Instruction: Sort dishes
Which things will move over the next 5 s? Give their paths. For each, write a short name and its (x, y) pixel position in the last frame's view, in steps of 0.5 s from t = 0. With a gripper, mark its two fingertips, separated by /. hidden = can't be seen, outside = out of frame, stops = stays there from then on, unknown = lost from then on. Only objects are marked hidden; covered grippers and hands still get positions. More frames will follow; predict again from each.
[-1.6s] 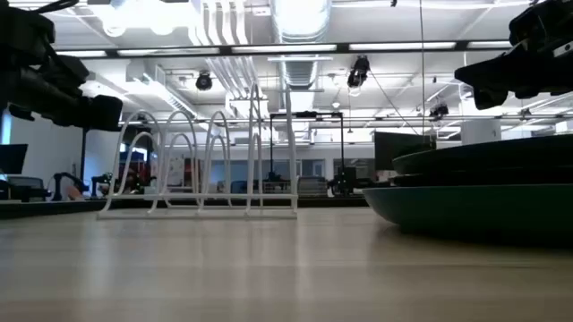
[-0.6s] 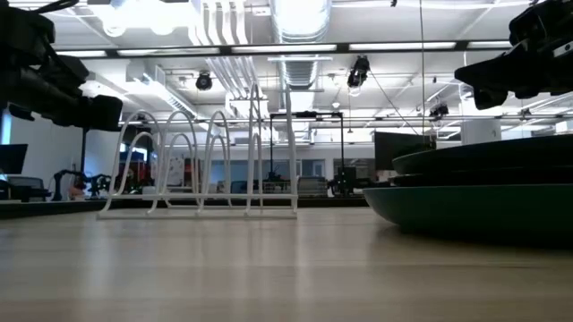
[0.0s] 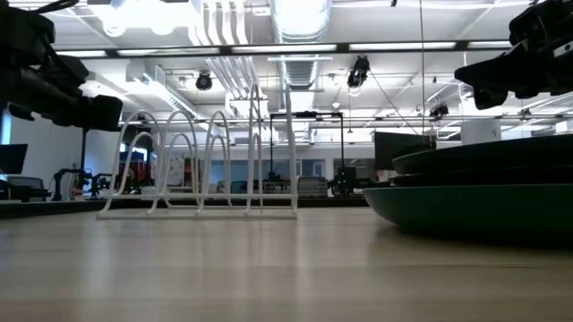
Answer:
robot's left gripper: (100, 112)/(100, 112) (100, 111)/(100, 111) (100, 111)/(100, 111) (100, 111)/(100, 111) (100, 111)/(100, 111) (99, 110)/(99, 110) (105, 69)/(105, 69) outside outside outside outside
robot's right gripper: (455, 74)/(455, 74) (455, 75)/(455, 75) (455, 75)/(455, 75) (455, 74)/(455, 74) (455, 74)/(455, 74) (455, 74)/(455, 74) (455, 62)/(455, 62) (455, 63)/(455, 63) (455, 63)/(455, 63) (457, 71)/(454, 75) (468, 41)/(458, 53)

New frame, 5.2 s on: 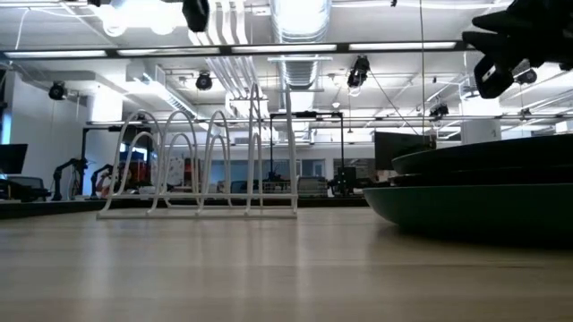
dark gray plate: (509, 158) (509, 158) (509, 158) (509, 157) (509, 154) (509, 120) (515, 123) (520, 126) (514, 141) (506, 152) (503, 153)
robot's left gripper: outside (327, 9)/(327, 9) (364, 70)/(364, 70) (364, 121)/(364, 121) (372, 132)/(372, 132) (372, 126)/(372, 126) (377, 65)/(378, 63) (375, 73)/(396, 29) (362, 95)/(390, 49) (377, 116)/(405, 69) (380, 135)/(410, 89)
robot's right gripper: (471, 25)/(462, 36) (468, 91)/(468, 92) (508, 117)/(508, 117) (555, 135)/(555, 135) (558, 170)/(558, 170) (545, 183)/(545, 183) (540, 182)/(540, 182) (530, 181)/(530, 181) (516, 177)/(516, 177) (502, 173)/(502, 173) (494, 180)/(494, 180)

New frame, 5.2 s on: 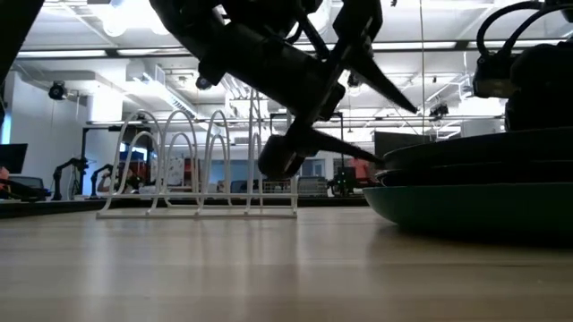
dark gray plate: (502, 152) (505, 131) (503, 124) (503, 147) (509, 123) (479, 76) (381, 55) (284, 6) (236, 8) (219, 24) (202, 25)
robot's left gripper: (388, 130)/(416, 83) (396, 120)/(421, 72) (400, 111)/(421, 67) (406, 131)/(426, 91) (416, 124)/(419, 121) (386, 76)/(387, 75) (307, 37)/(307, 37) outside outside outside outside
robot's right gripper: (492, 178)/(492, 178) (480, 179)/(480, 179) (459, 164)/(459, 164) (454, 161)/(454, 161) (451, 158)/(451, 158) (447, 106)/(447, 106) (436, 34)/(436, 34) (434, 47)/(434, 47) (431, 53)/(431, 53) (431, 52)/(431, 52) (418, 53)/(418, 53)

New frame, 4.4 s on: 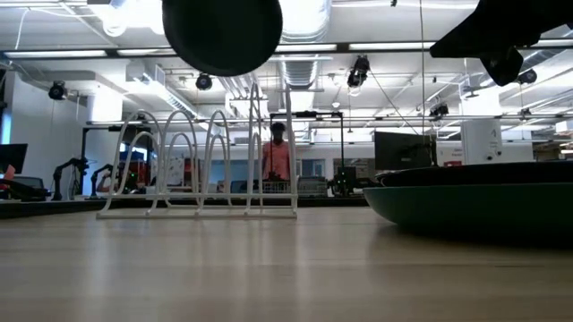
dark gray plate: (222, 24) (206, 25) (189, 26) (175, 29) (171, 38) (166, 47) (165, 53) (166, 58) (158, 66) (157, 76) (161, 82)
robot's left gripper: outside outside outside (138, 1)/(138, 1) (120, 35)/(120, 35) (127, 28)/(127, 28) (158, 11)/(158, 11) (148, 29)/(148, 29) (138, 43)/(138, 43) (143, 46)/(143, 46) (147, 51)/(147, 51)
robot's right gripper: (431, 52)/(431, 52) (423, 49)/(423, 49) (409, 64)/(409, 64) (397, 72)/(397, 72) (392, 79)/(392, 79) (389, 84)/(389, 84) (362, 67)/(362, 67) (326, 91)/(326, 91) (332, 79)/(332, 79) (336, 88)/(336, 88) (336, 90)/(336, 90)

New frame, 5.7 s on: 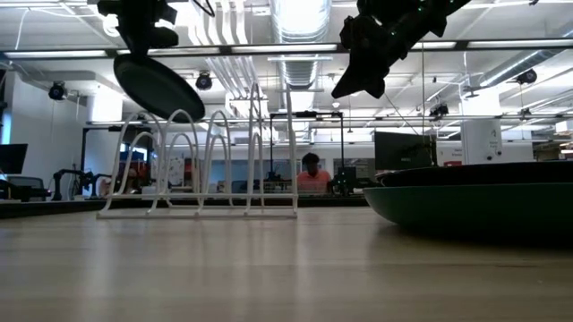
dark gray plate: (159, 89) (165, 84) (168, 105) (170, 144) (167, 160) stops
robot's left gripper: (144, 58)/(144, 58) (153, 47)/(154, 47) (158, 48)/(160, 48) (161, 46)/(165, 46) (163, 43)/(167, 44) (166, 41)/(170, 41) (176, 42)/(179, 41) (138, 62)/(138, 62) (131, 81)/(131, 81) (140, 98)/(140, 98) (138, 84)/(138, 84)
robot's right gripper: (334, 95)/(334, 95) (334, 95)/(334, 95) (334, 95)/(334, 95) (333, 94)/(333, 94) (334, 94)/(334, 94) (334, 95)/(334, 95) (339, 100)/(339, 100) (347, 111)/(347, 111) (360, 96)/(360, 96) (366, 93)/(366, 93) (372, 94)/(372, 94)

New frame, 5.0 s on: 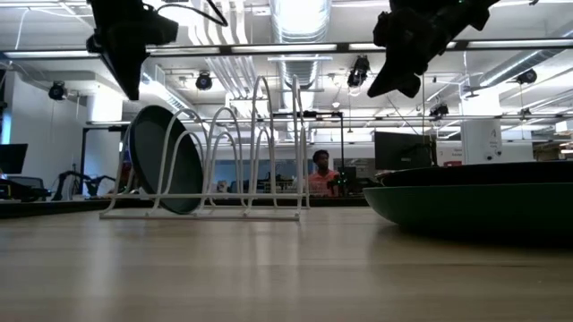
green floral plate: (510, 177) (510, 177) (510, 177) (510, 177) (511, 177) (512, 178) (514, 179) (508, 177) (502, 170) (503, 159) (498, 146)
robot's left gripper: (138, 88)/(138, 88) (215, 11)/(215, 11) (269, 66)/(269, 66) (339, 121)/(339, 121) (388, 141)/(388, 141) (402, 145)/(402, 145) (397, 147)/(397, 147) (394, 147)/(394, 147) (420, 108)/(420, 108) (396, 86)/(400, 84) (396, 92)/(411, 83)
robot's right gripper: (370, 94)/(370, 94) (437, 125)/(437, 125) (485, 149)/(485, 149) (504, 161)/(505, 168) (517, 154)/(517, 171) (525, 171)/(525, 188) (505, 179)/(505, 193) (483, 178)/(483, 179) (479, 159)/(479, 159) (474, 132)/(474, 132) (470, 102)/(470, 102)

